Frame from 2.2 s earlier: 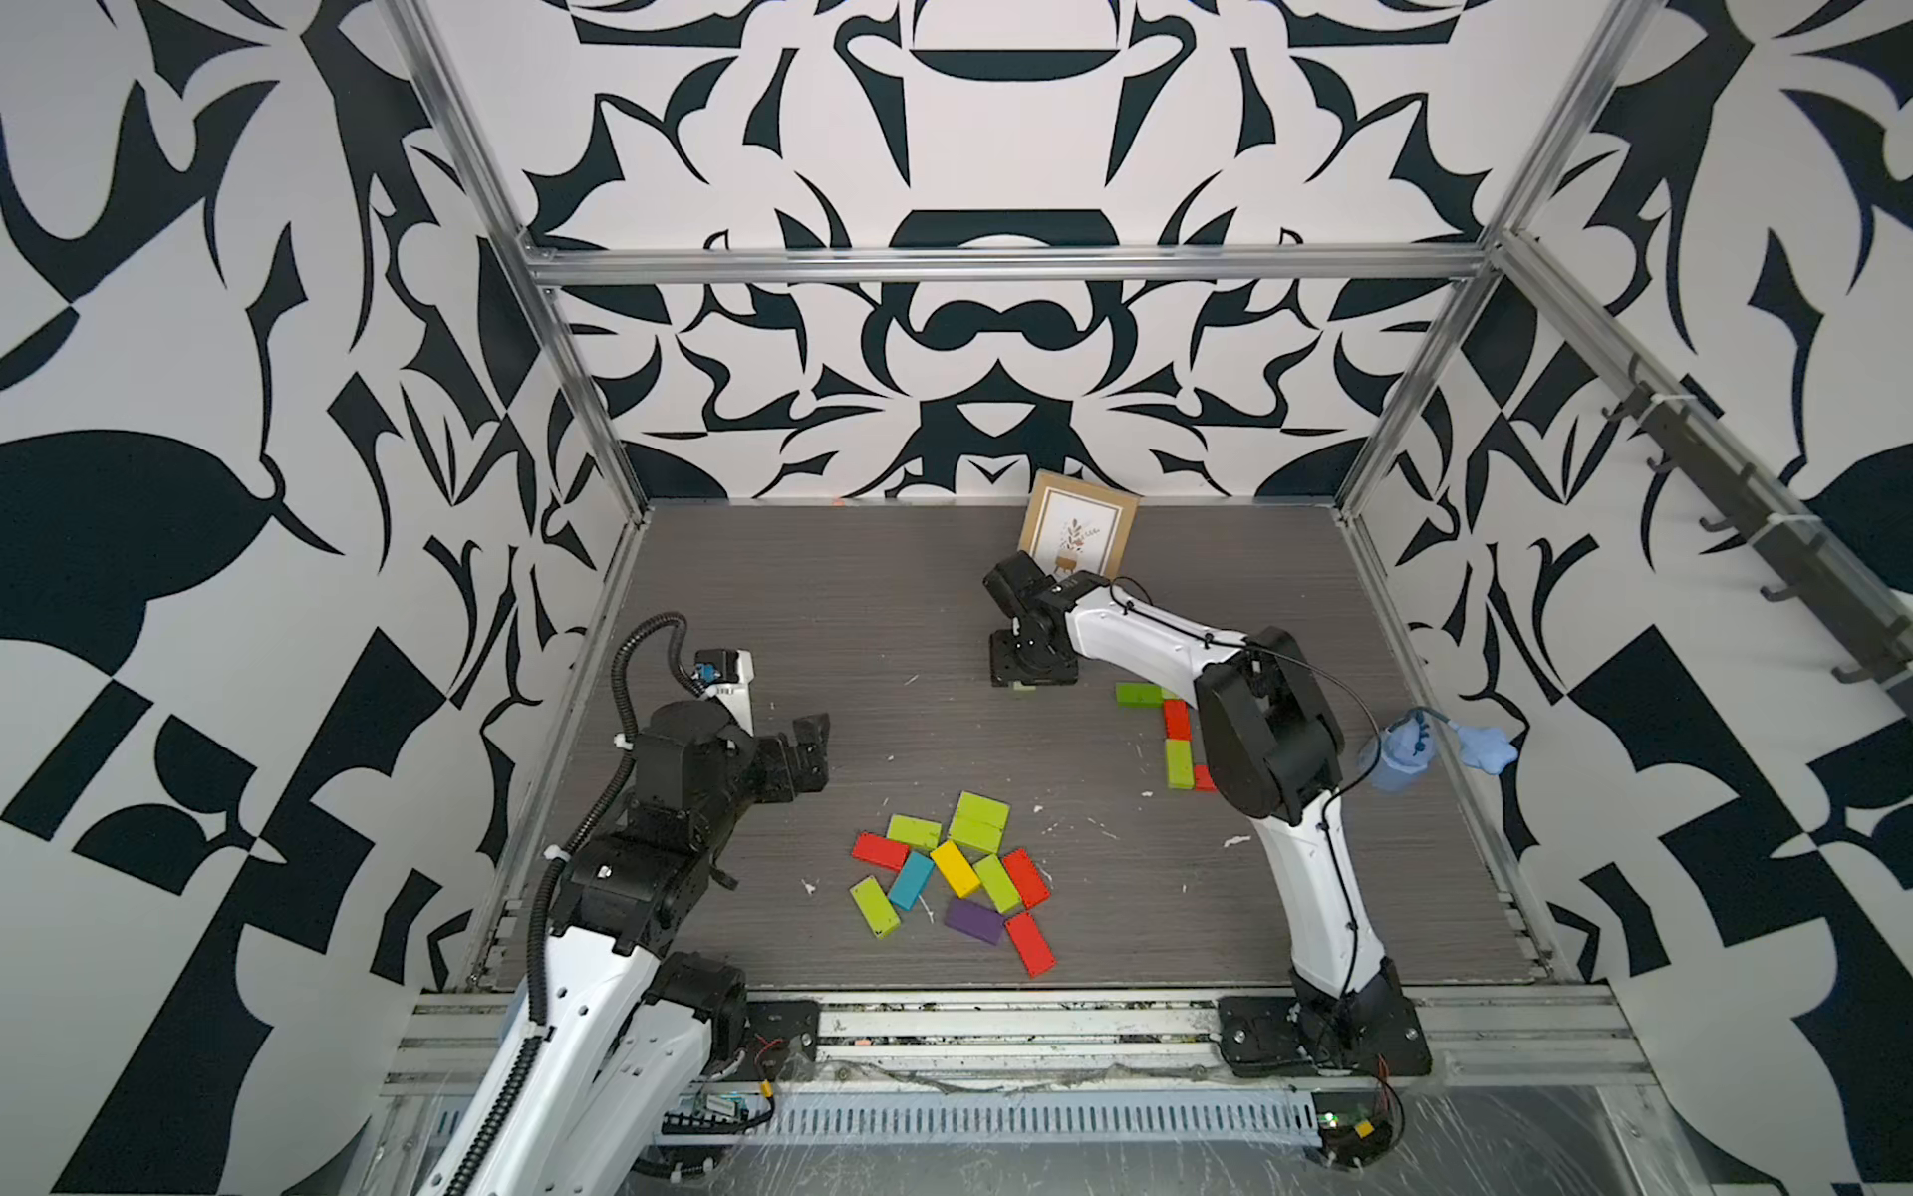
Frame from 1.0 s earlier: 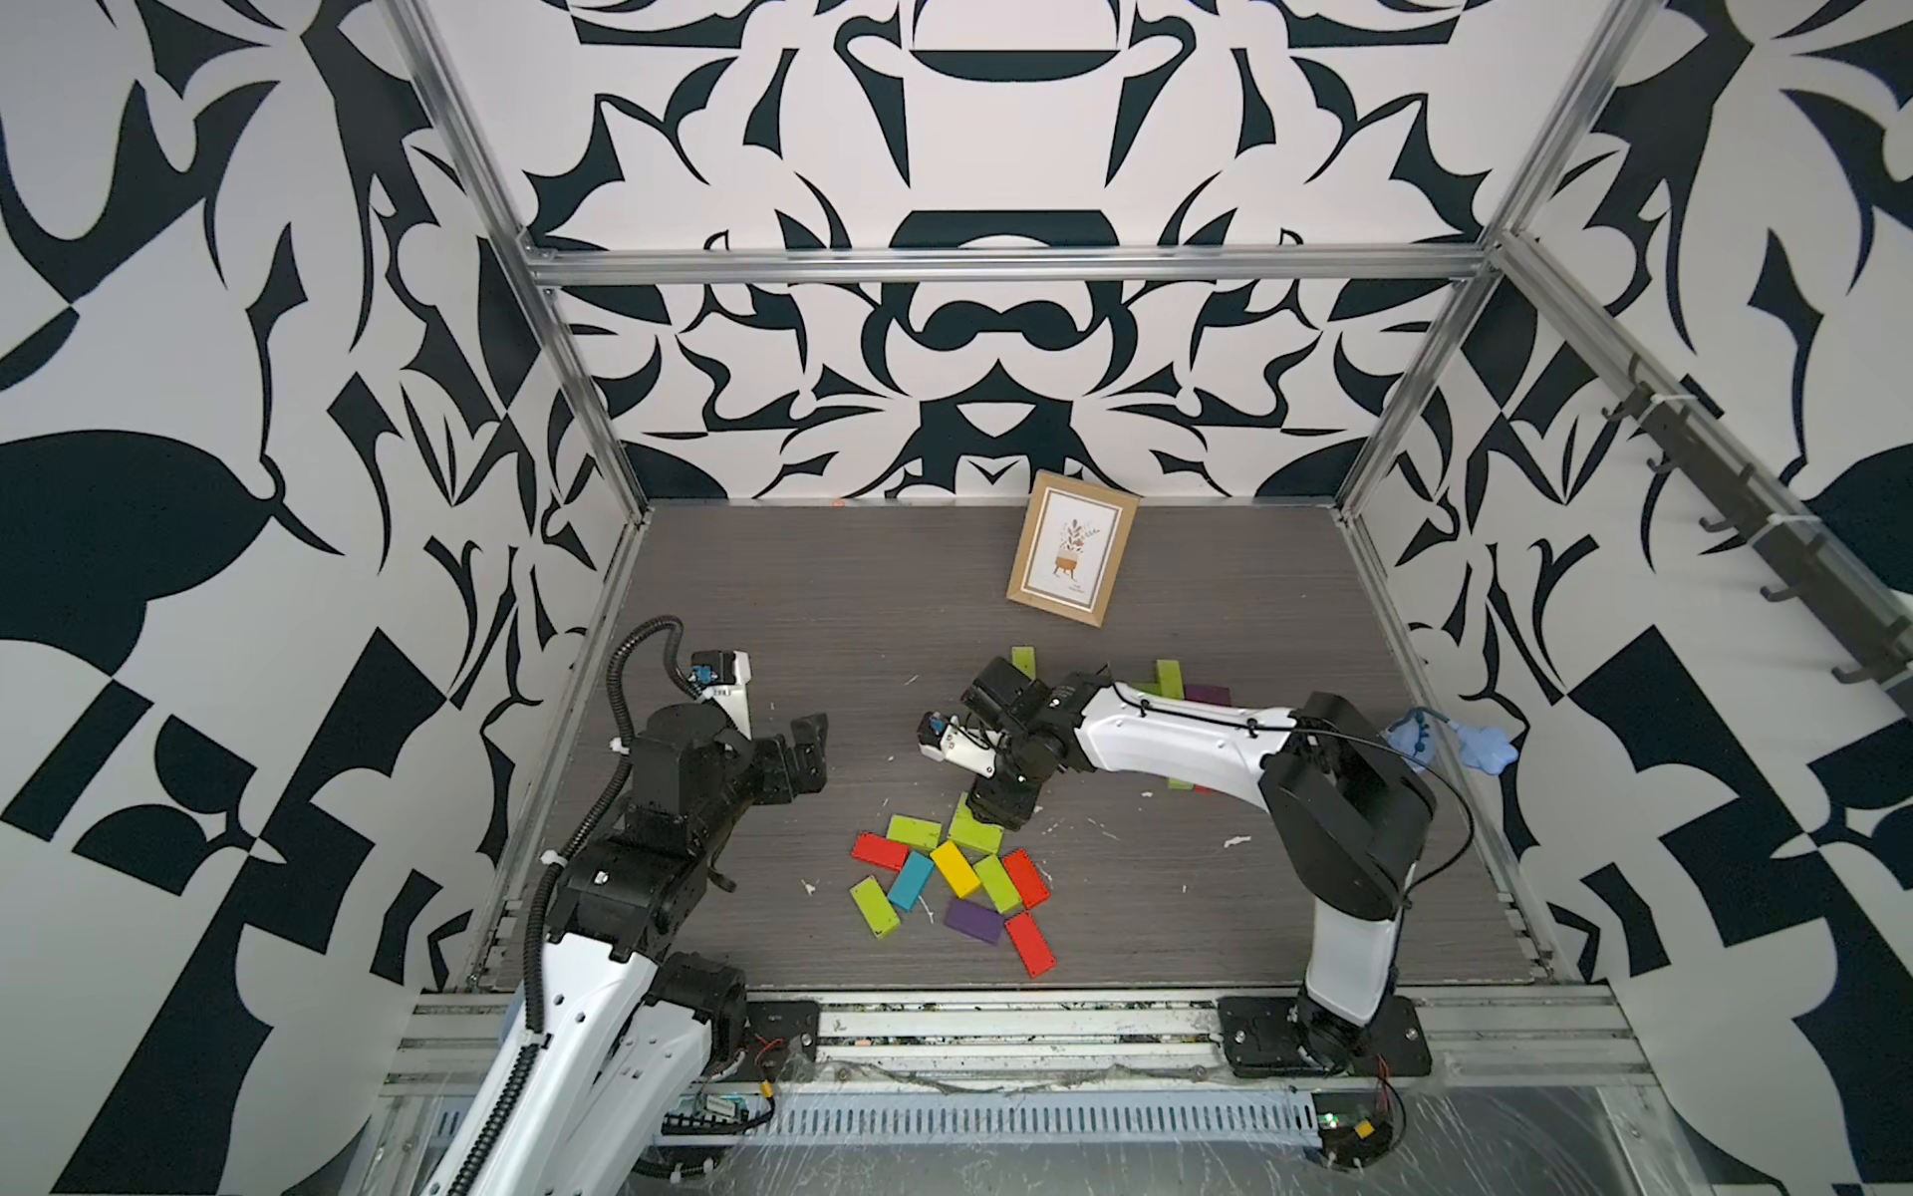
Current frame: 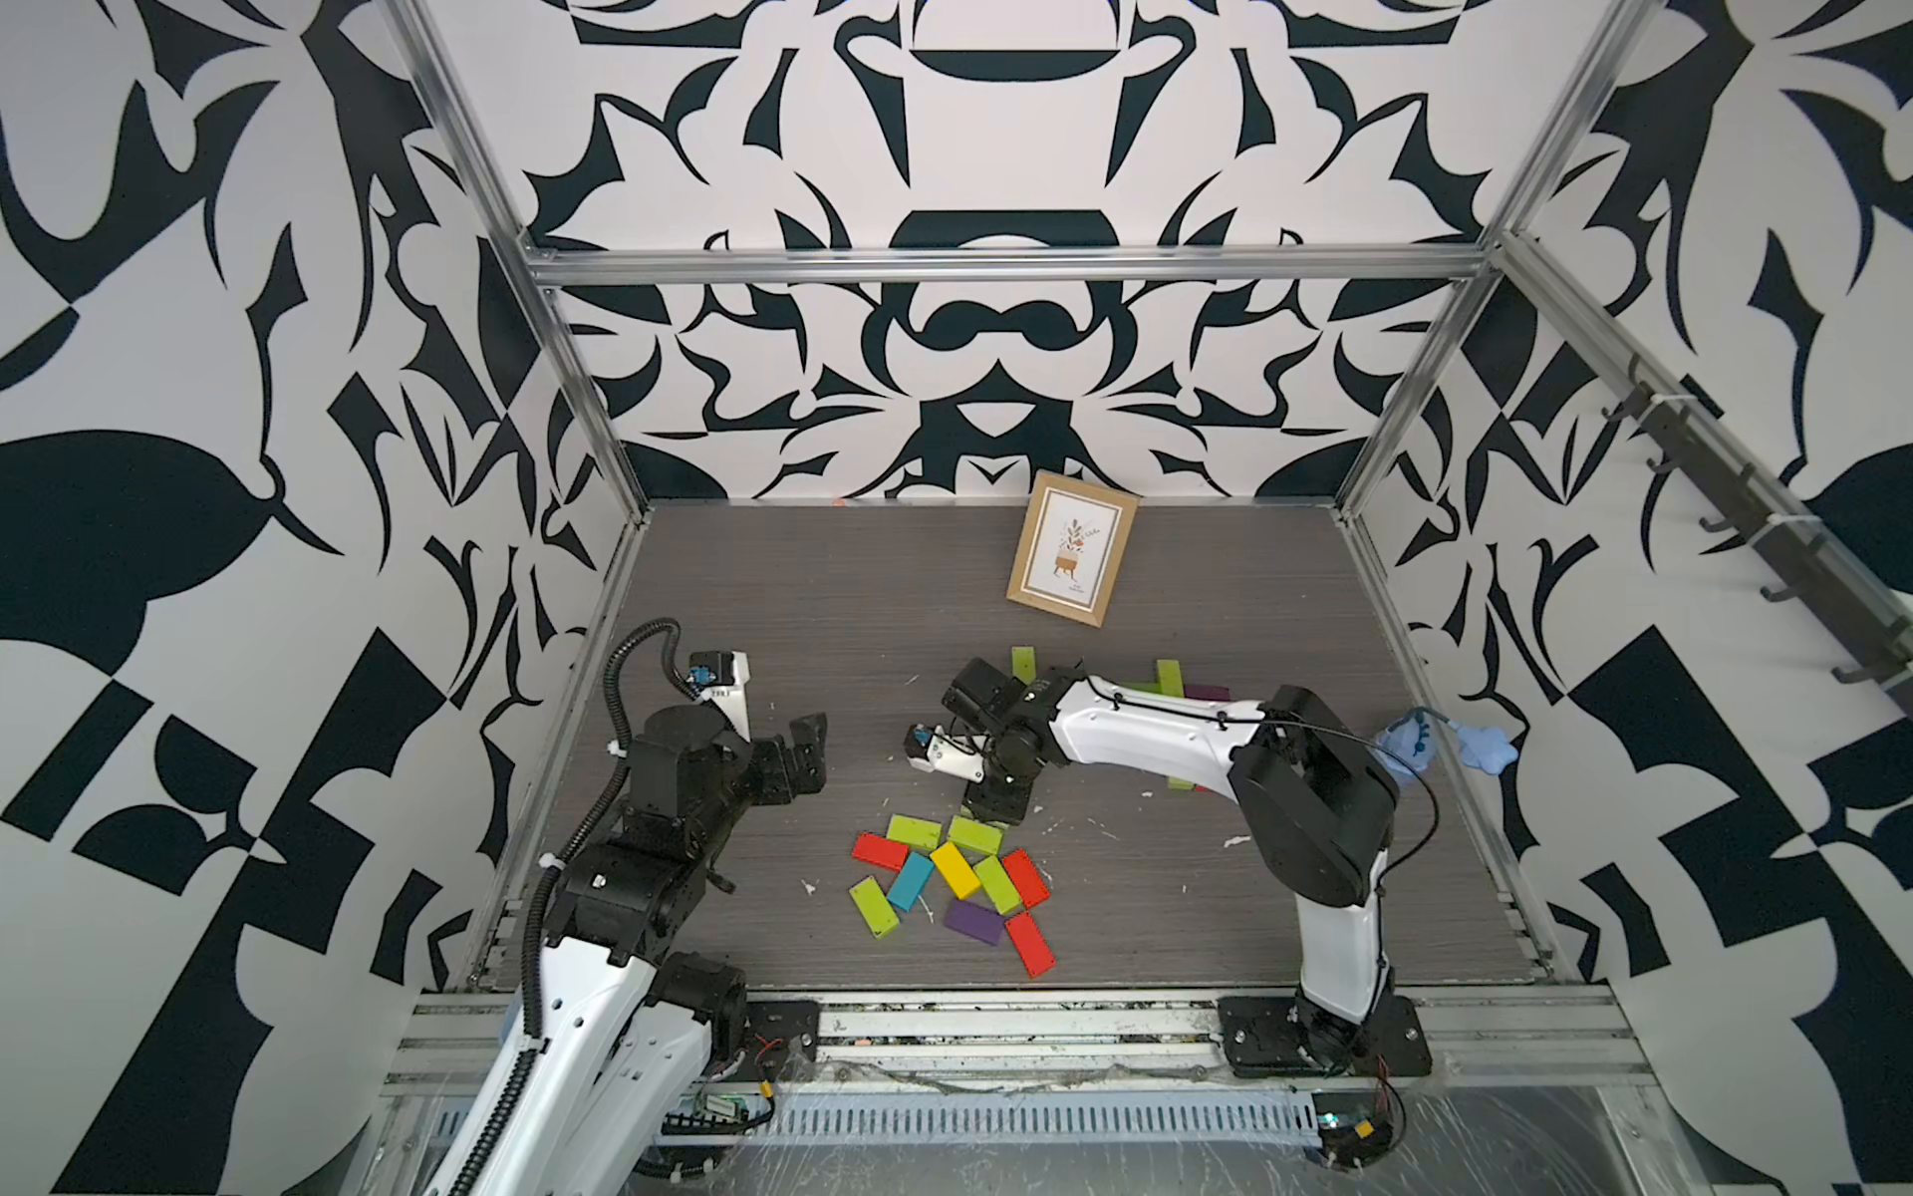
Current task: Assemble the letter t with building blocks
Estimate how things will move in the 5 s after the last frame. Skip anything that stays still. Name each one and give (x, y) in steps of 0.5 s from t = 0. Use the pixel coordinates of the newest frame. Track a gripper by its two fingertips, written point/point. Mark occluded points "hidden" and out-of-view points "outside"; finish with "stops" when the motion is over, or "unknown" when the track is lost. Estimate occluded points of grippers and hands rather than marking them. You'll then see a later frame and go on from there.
robot's right gripper: (981, 815)/(990, 786) (996, 805)/(1005, 776) (1004, 802)/(1011, 780) (1029, 777)/(1038, 757) (1010, 719)/(1016, 698) (981, 681)/(981, 660) (989, 686)/(987, 666) (993, 688)/(991, 668) (992, 690)/(990, 660) (988, 692)/(988, 655) (987, 633)/(1000, 593)

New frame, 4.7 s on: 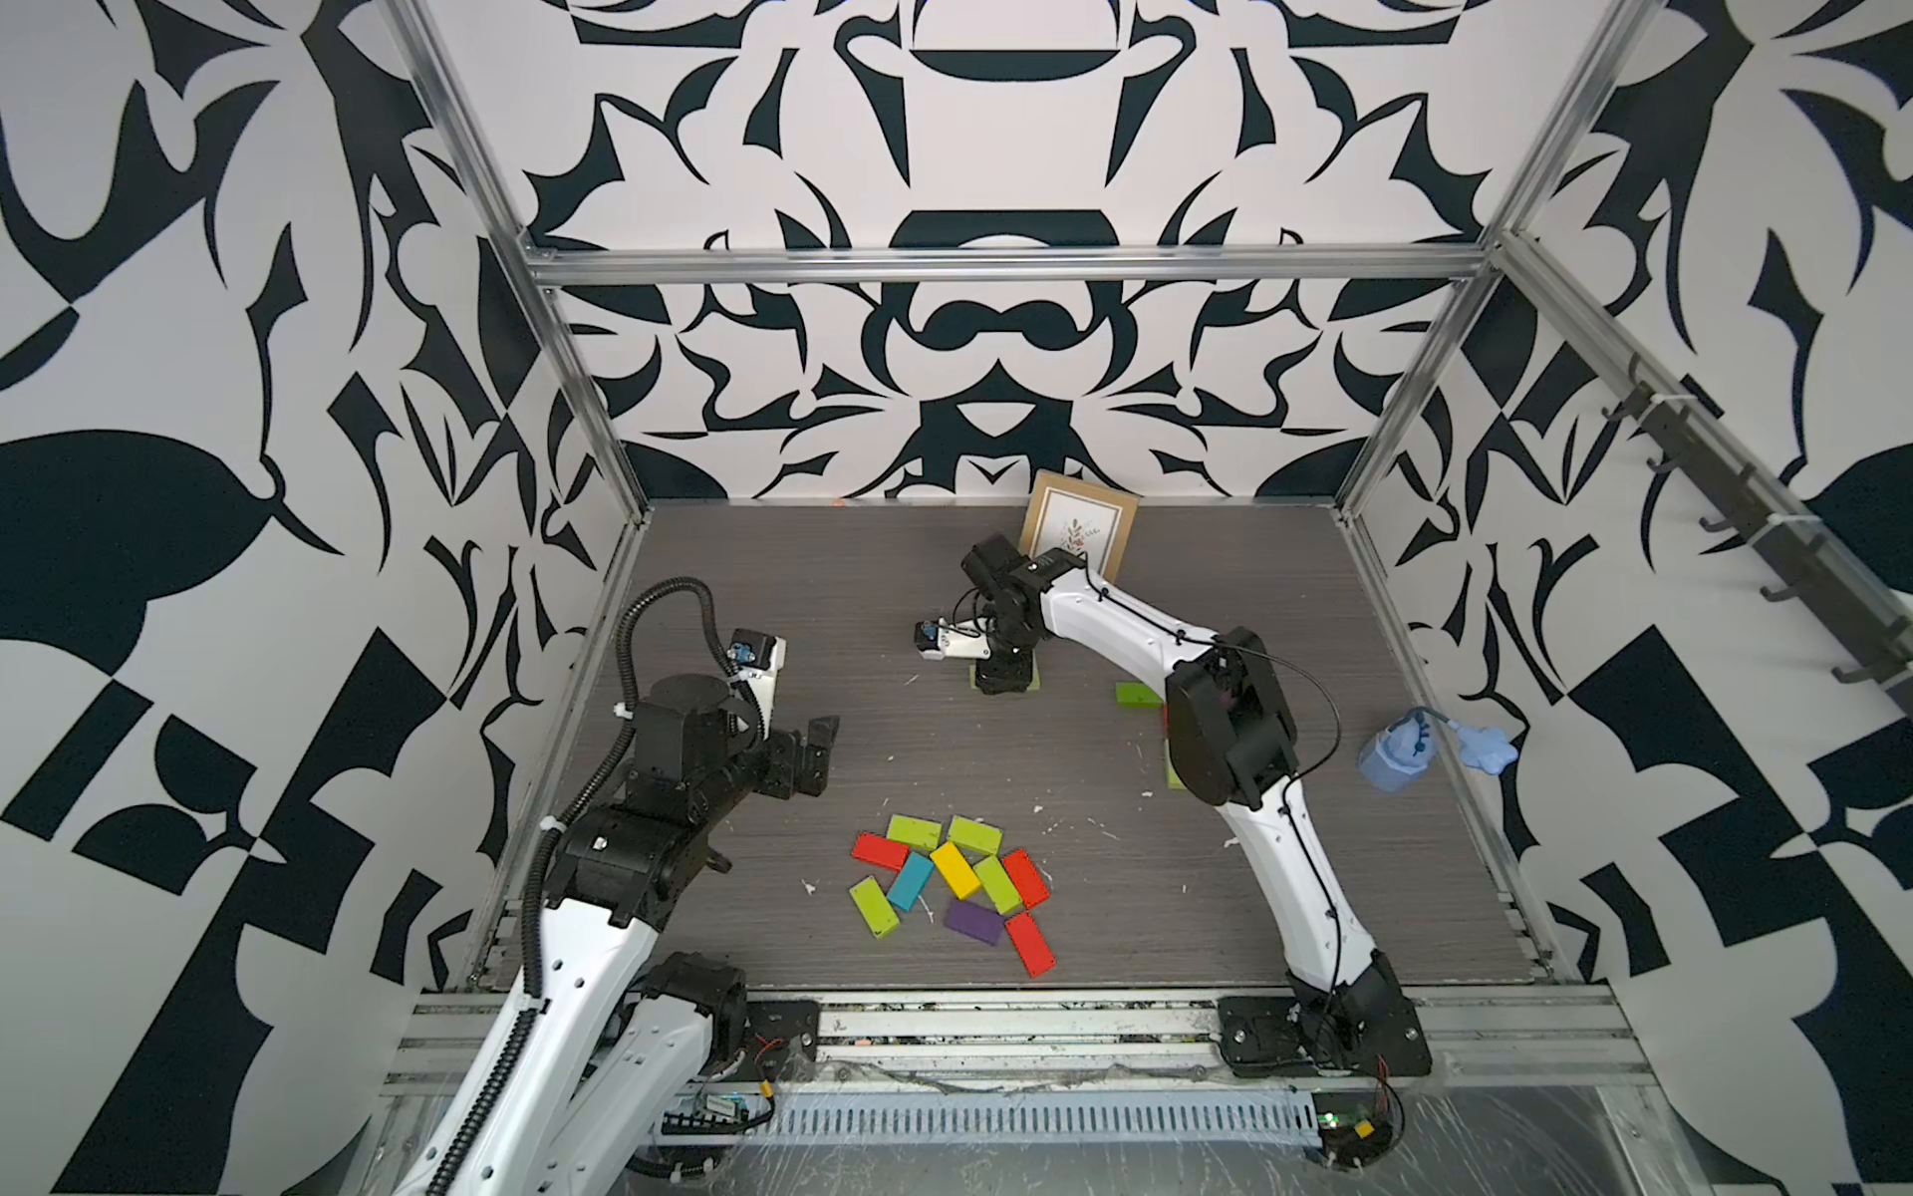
robot's right gripper: (986, 690)/(988, 653) (1008, 622)/(1025, 586) (1026, 671)/(1044, 647) (1027, 692)/(1046, 671) (1030, 697)/(1047, 680) (1027, 692)/(1040, 679) (1026, 692)/(1038, 680) (1027, 703)/(1047, 682) (1012, 732)/(1031, 700) (1000, 801)/(1013, 764) (986, 829)/(997, 792)

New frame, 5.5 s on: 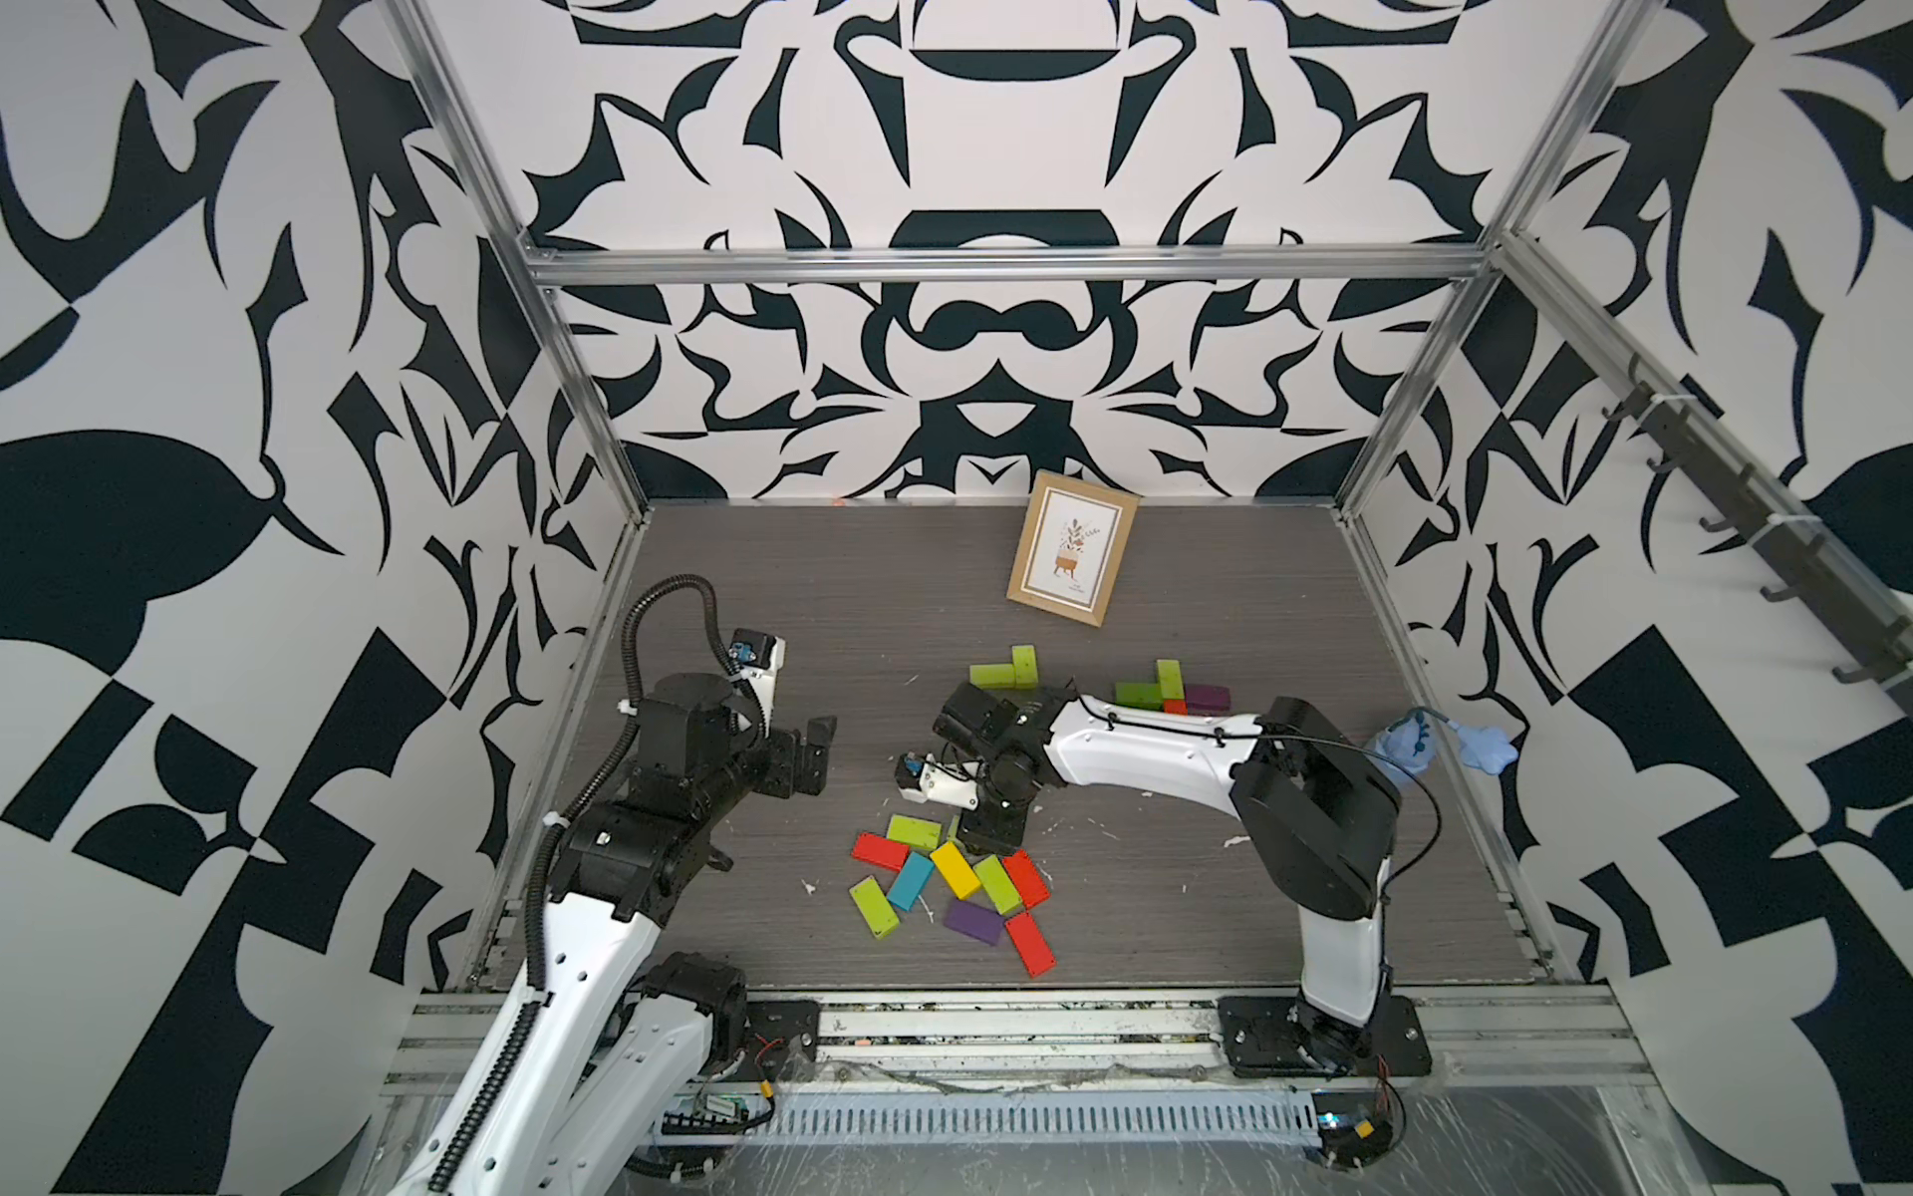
lime green block: (974, 834) (980, 828) (983, 817) (1020, 746) (1063, 665) stops
robot's right gripper: (973, 850)/(982, 813) (976, 842)/(984, 812) (978, 831)/(983, 808) (1015, 758)/(1017, 735) (1058, 669)/(1057, 648) (1075, 682)/(1072, 663) (1070, 686)/(1067, 667) stops

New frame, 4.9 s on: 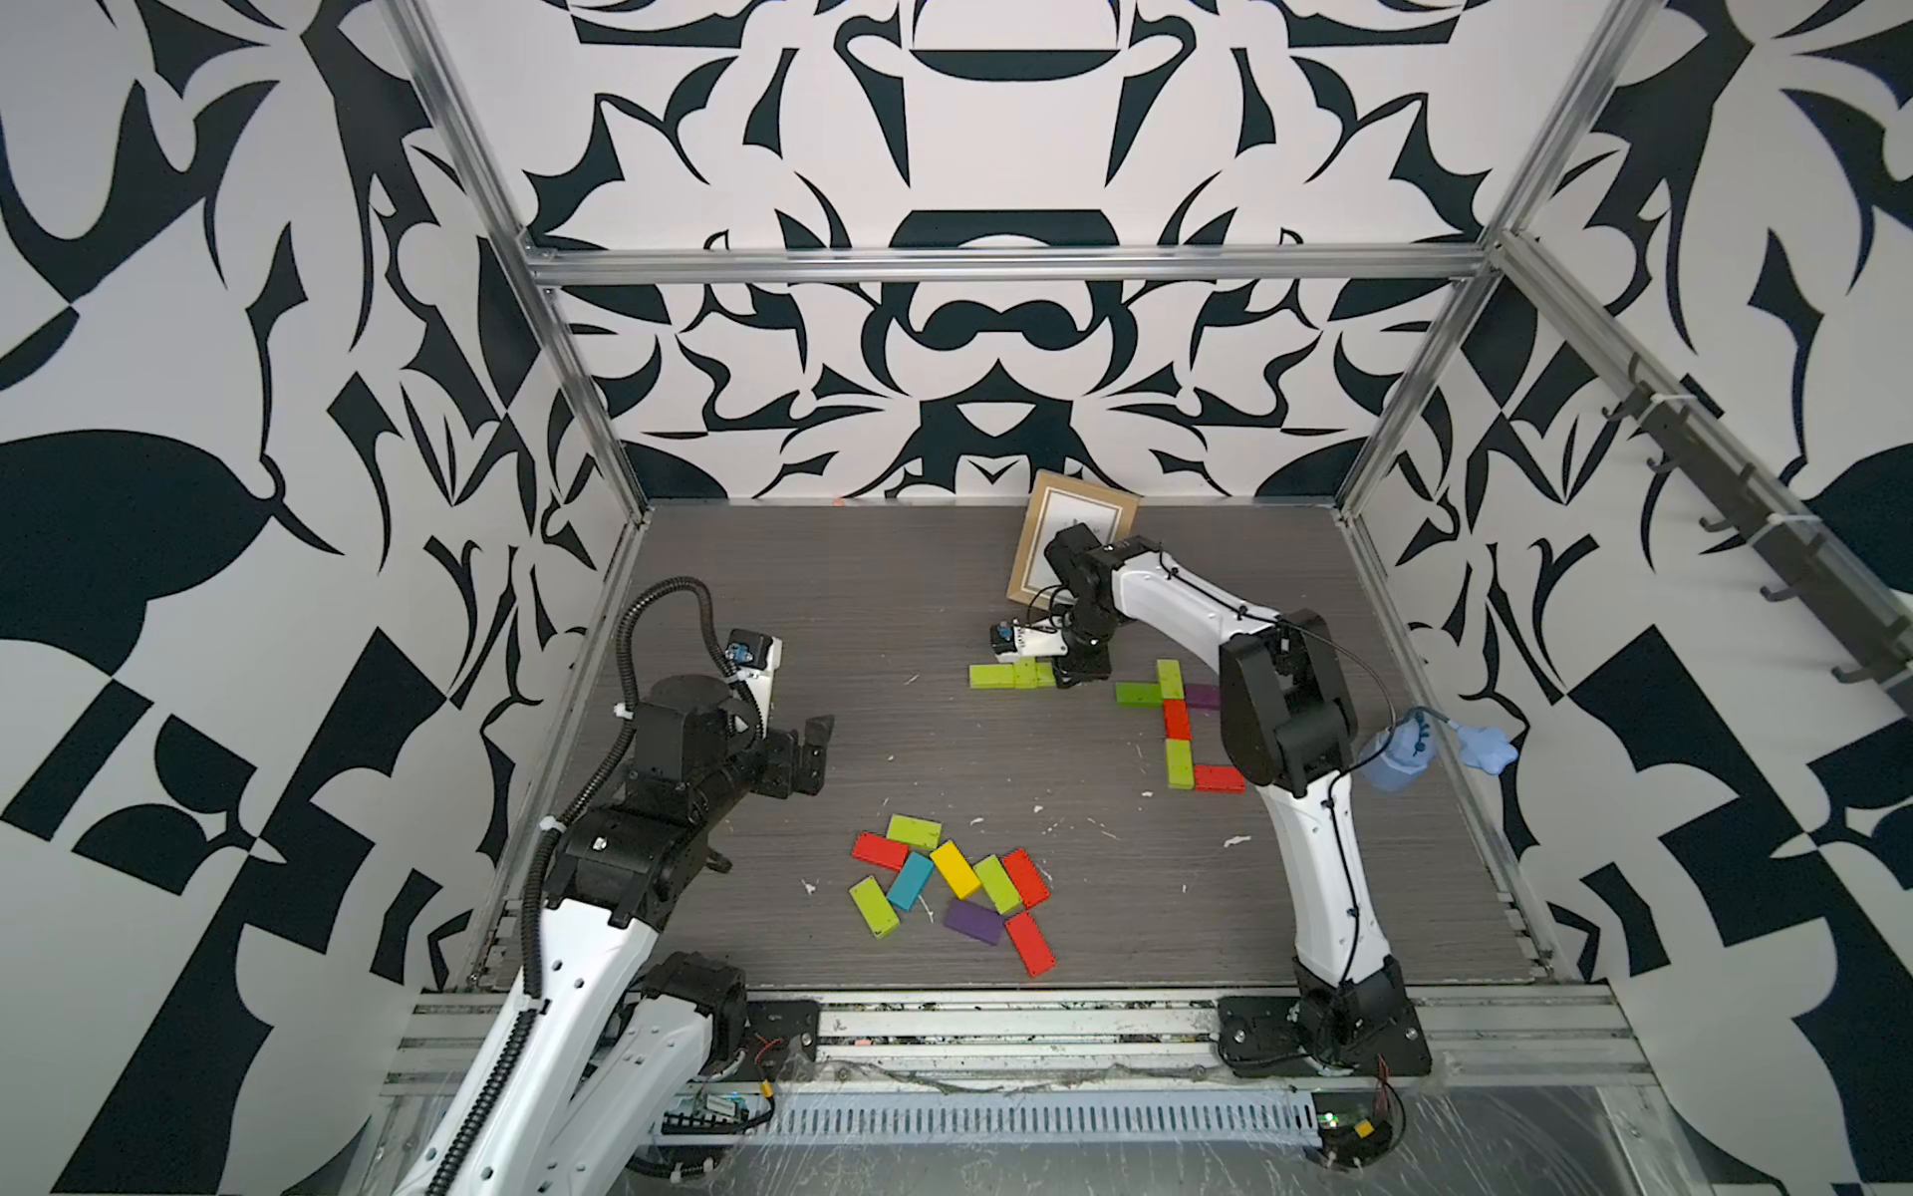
robot's right gripper: (1059, 686)/(1056, 667) (1059, 687)/(1056, 668) (1058, 688)/(1055, 665) (1055, 692)/(1050, 658) (1051, 688)/(1049, 645) (1035, 644)/(1044, 598) (1009, 716)/(1040, 669) (1015, 848)/(1059, 811) (1024, 877)/(1063, 852) (1010, 883)/(1045, 863) (1025, 883)/(1056, 867)

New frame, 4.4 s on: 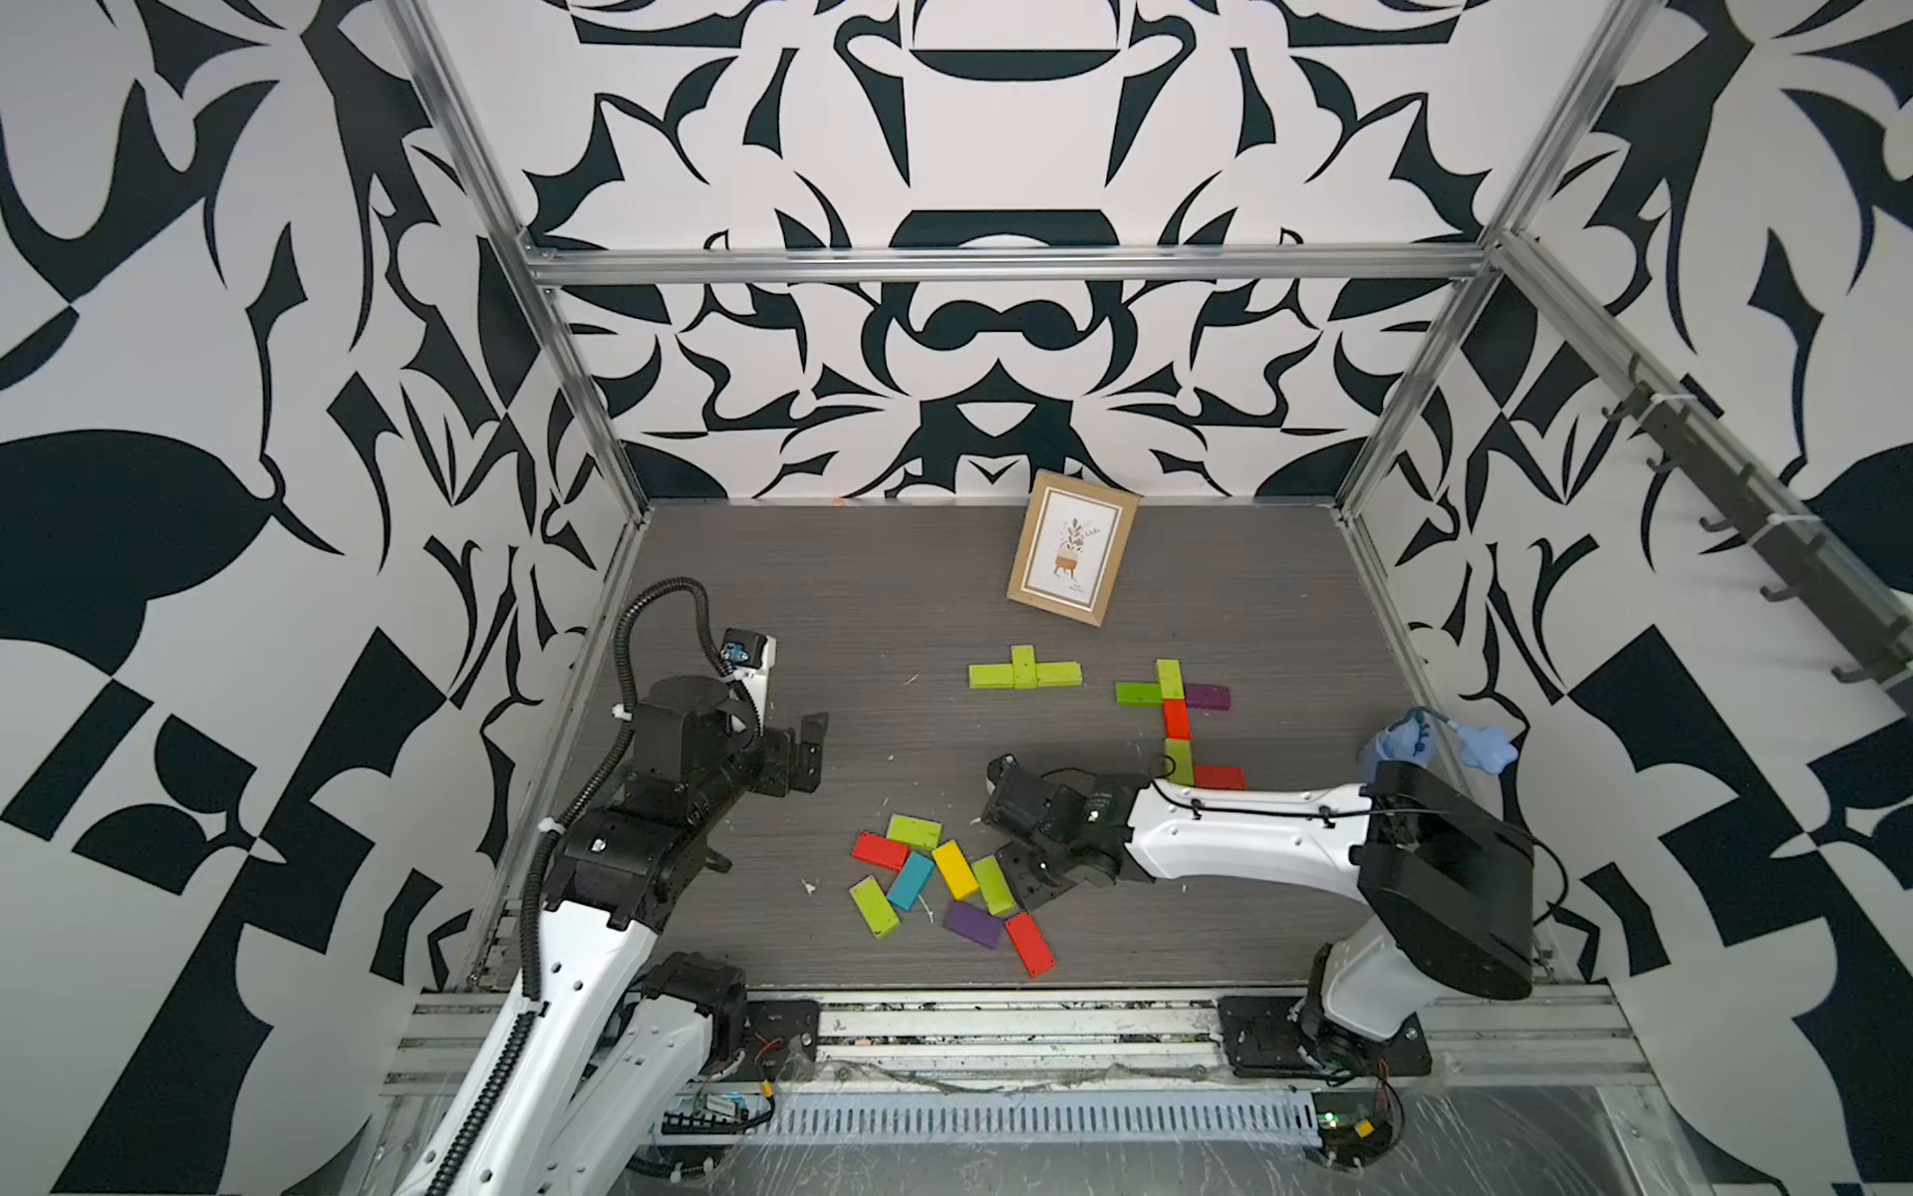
robot's right gripper: (1010, 880)/(1045, 860) (1022, 883)/(1055, 866) (1031, 870)/(1050, 860) (1044, 782)/(1065, 776) (1045, 719)/(1067, 716) (1028, 733)/(1048, 730) (1023, 728)/(1044, 727) (1019, 723)/(1040, 722) stops

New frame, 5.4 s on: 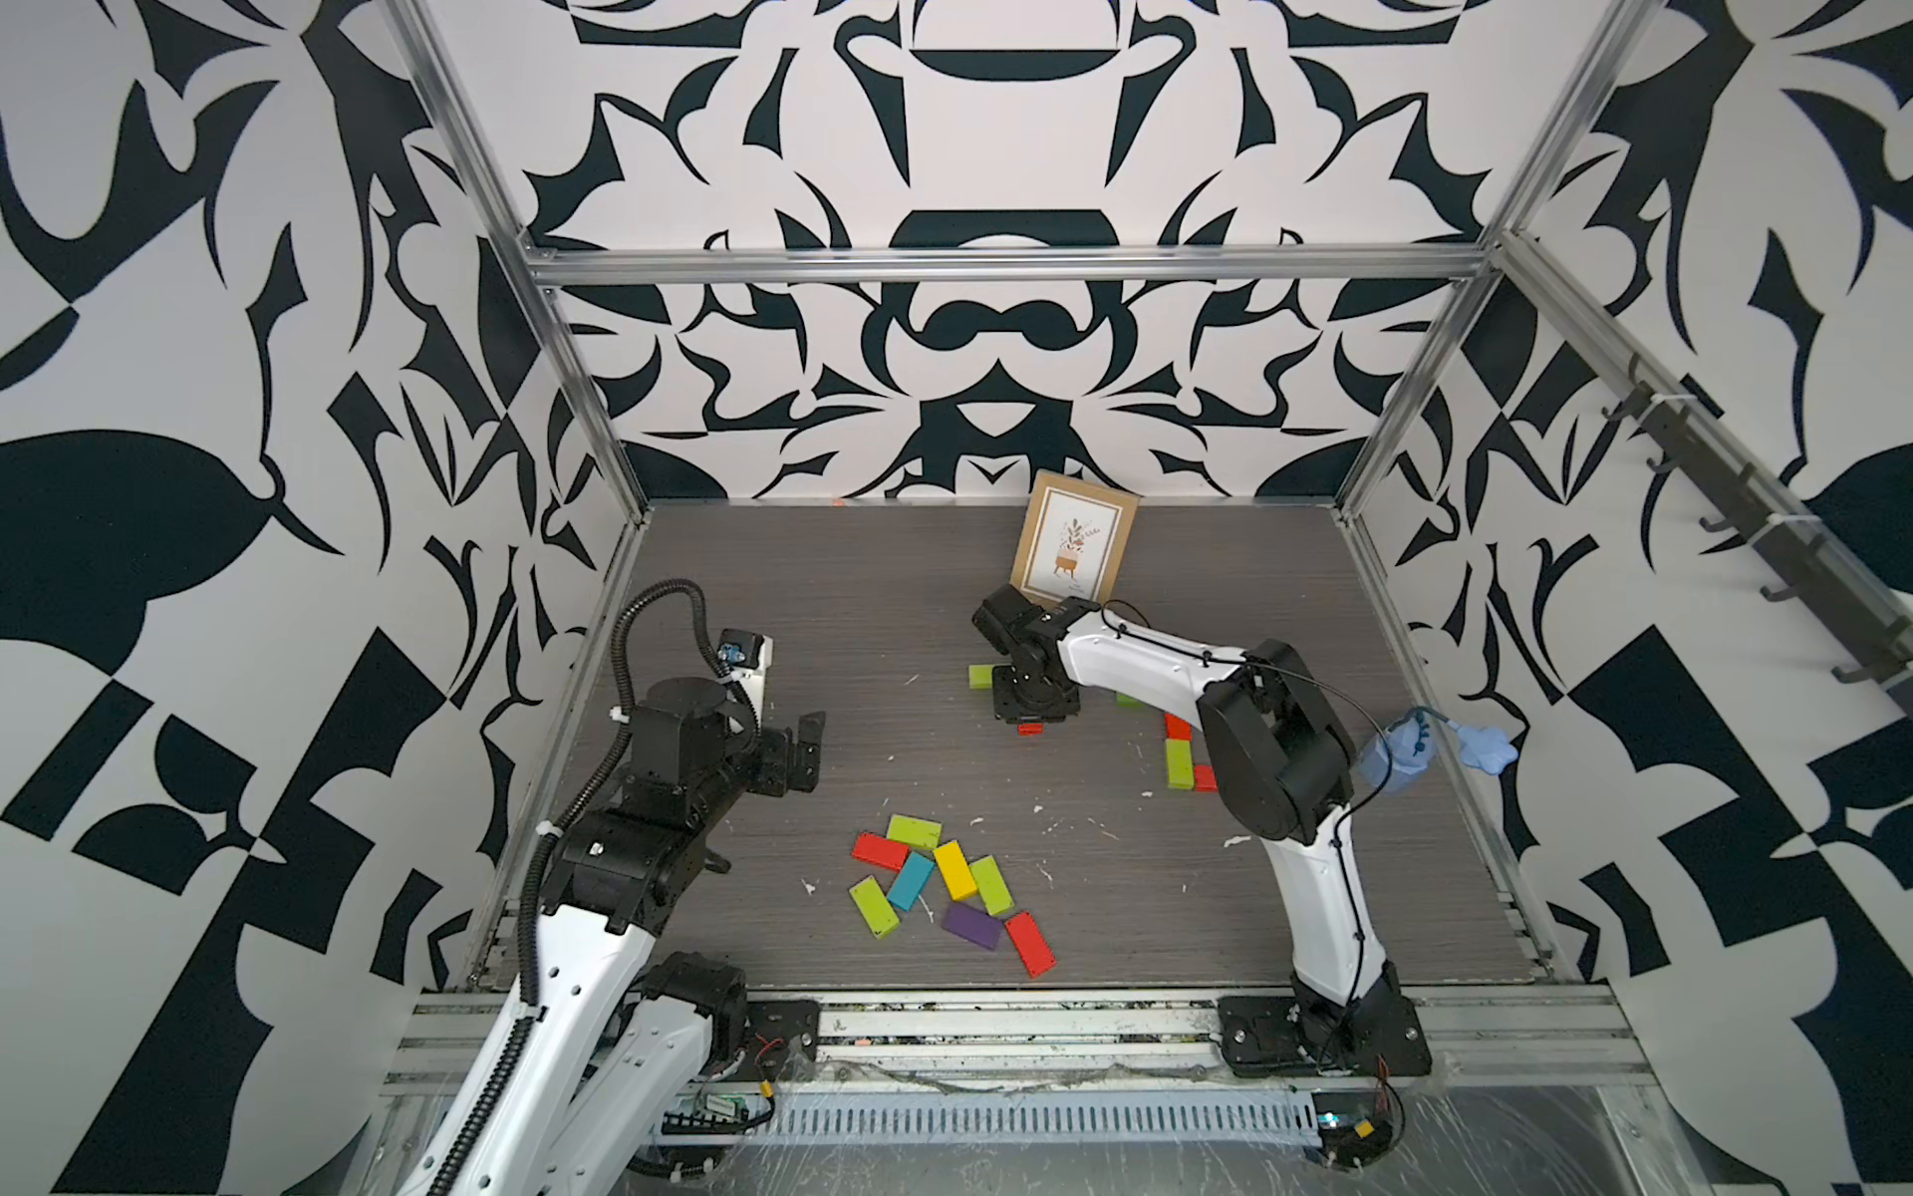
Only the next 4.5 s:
robot's right gripper: (1019, 712)/(1039, 711) (1020, 709)/(1040, 708) (1019, 708)/(1040, 708) (1012, 705)/(1042, 704) (1003, 705)/(1045, 704) (997, 684)/(1052, 678) (996, 746)/(1052, 723) (1006, 815)/(1059, 786) (988, 852)/(1034, 825) (987, 876)/(1023, 853)

